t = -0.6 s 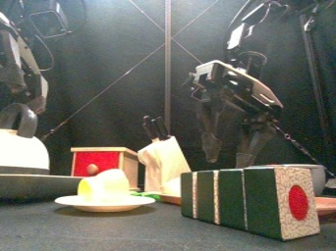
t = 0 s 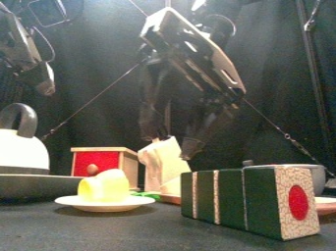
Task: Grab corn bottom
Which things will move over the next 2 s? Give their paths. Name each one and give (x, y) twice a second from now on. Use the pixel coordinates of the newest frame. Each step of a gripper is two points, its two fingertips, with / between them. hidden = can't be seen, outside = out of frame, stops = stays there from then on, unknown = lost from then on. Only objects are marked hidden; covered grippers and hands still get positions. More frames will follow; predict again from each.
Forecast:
right gripper: (148, 140)/(184, 159) (100, 146)/(143, 163) (91, 175)/(137, 179) (87, 185)/(134, 185) (83, 195)/(131, 192)

